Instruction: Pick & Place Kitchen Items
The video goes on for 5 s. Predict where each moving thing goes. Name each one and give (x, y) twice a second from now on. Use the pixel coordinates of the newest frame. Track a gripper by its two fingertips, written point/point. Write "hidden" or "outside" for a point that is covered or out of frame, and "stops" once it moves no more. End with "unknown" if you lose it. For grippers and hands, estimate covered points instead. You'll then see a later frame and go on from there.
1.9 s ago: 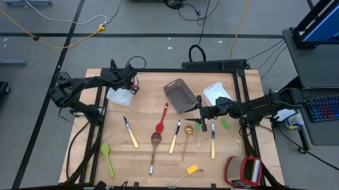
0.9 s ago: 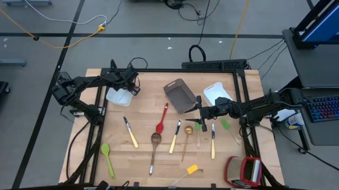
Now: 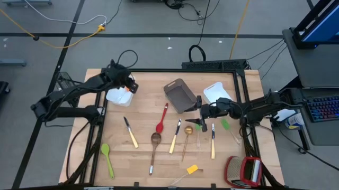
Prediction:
wide green spatula with clear handle: (230, 131) (230, 131) (230, 131) (230, 131) (230, 131) (230, 131) (230, 131) (230, 131) (230, 131) (223, 131) (205, 130)
robot's left gripper: (132, 79)/(135, 81) (135, 82)/(138, 84) (142, 80)/(144, 83) (145, 74)/(147, 77) stops
robot's right gripper: (185, 120)/(184, 112) (186, 129)/(185, 121) (190, 131)/(190, 124) (200, 136)/(202, 131) (218, 135)/(223, 131) (227, 129)/(233, 125) (226, 126)/(232, 123) (225, 127)/(228, 125) (226, 128)/(226, 128) (219, 128)/(220, 128) (201, 127)/(201, 126)

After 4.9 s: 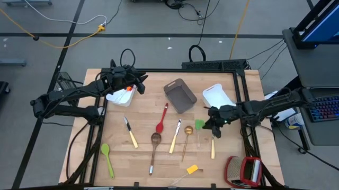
wide green spatula with clear handle: (207, 131) (198, 127) (185, 112) (179, 102) (177, 99) (175, 99) (173, 98) (173, 98) (169, 95) (147, 81) (132, 82)
robot's left gripper: (146, 73)/(148, 75) (150, 80)/(151, 82) (155, 90)/(156, 93) (165, 97)/(166, 100) (172, 102)/(172, 105) (172, 102)/(172, 105) (172, 103)/(172, 103) (171, 103)/(171, 103) (165, 101)/(165, 101) (143, 88)/(143, 88) (123, 89)/(123, 89)
robot's right gripper: (202, 128)/(203, 127) (194, 120)/(194, 119) (182, 104)/(182, 103) (179, 97)/(179, 95) (178, 93)/(178, 92) (176, 93)/(176, 92) (175, 94)/(175, 92) (173, 100)/(174, 95) (173, 103)/(174, 98) stops

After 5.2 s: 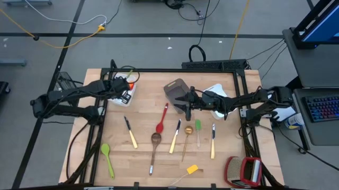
wide green spatula with clear handle: (126, 82) (123, 85) (121, 88) (119, 90) (119, 91) (119, 92) (120, 93) (120, 93) (121, 93) hidden (121, 95)
robot's left gripper: (119, 91)/(120, 92) (116, 94)/(116, 94) (114, 99)/(115, 99) (114, 101)/(115, 101) (114, 101)/(115, 101) (116, 100)/(117, 101) (118, 101)/(118, 101) (116, 100)/(120, 102) (121, 96)/(125, 98) (127, 94)/(130, 96) (140, 95)/(142, 98)

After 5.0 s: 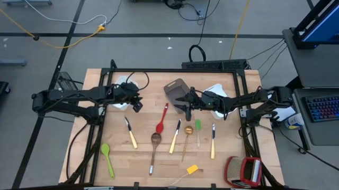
robot's left gripper: (140, 95)/(142, 98) (144, 99)/(146, 103) (145, 102)/(147, 106) stops
robot's right gripper: (174, 105)/(175, 100) (174, 105)/(175, 100) (174, 105)/(175, 100) (174, 105)/(175, 100) (174, 105)/(175, 100) (174, 104)/(175, 99) (173, 103)/(174, 98) (174, 105)/(174, 100) (184, 119)/(183, 113) (187, 126)/(186, 118) (195, 129)/(194, 122)

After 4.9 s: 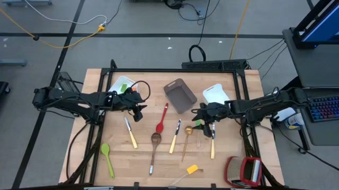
narrow green spatula with clear handle: (198, 133) (198, 133) (198, 133) (198, 133) (198, 133) (198, 133) (201, 130) (204, 127) (201, 125) (191, 126) (181, 126)
robot's right gripper: (193, 128)/(192, 121) (196, 130)/(195, 123) (198, 126)/(200, 121) (192, 130)/(194, 124) (195, 124)/(199, 120) (197, 125)/(201, 121) (204, 126)/(204, 125) (201, 123)/(201, 123) (197, 117)/(197, 117) (189, 114)/(189, 114) (179, 115)/(179, 114)

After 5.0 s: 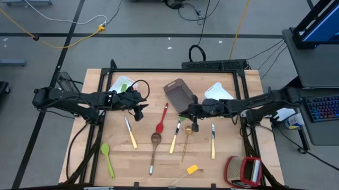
narrow green spatula with clear handle: (181, 126) (178, 126) (177, 126) (175, 123) (175, 123) (169, 122) (169, 119) (166, 116) (164, 114) (163, 112) (163, 110)
robot's left gripper: (147, 100)/(148, 104) (147, 100)/(148, 104) (147, 100)/(148, 104) (147, 100)/(148, 104) (149, 99)/(151, 103) (154, 101)/(155, 106) (165, 110)/(165, 114) (168, 111)/(168, 115) (169, 108)/(170, 113) (169, 110)/(169, 111) (169, 109)/(169, 110)
robot's right gripper: (179, 115)/(179, 114) (177, 115)/(177, 115) (177, 115)/(177, 115) (174, 113)/(174, 112) (174, 112)/(174, 112) (169, 113)/(169, 113) (169, 110)/(169, 109) (169, 108)/(169, 107) (168, 105)/(168, 104) (168, 105)/(168, 104) (169, 109)/(169, 103)

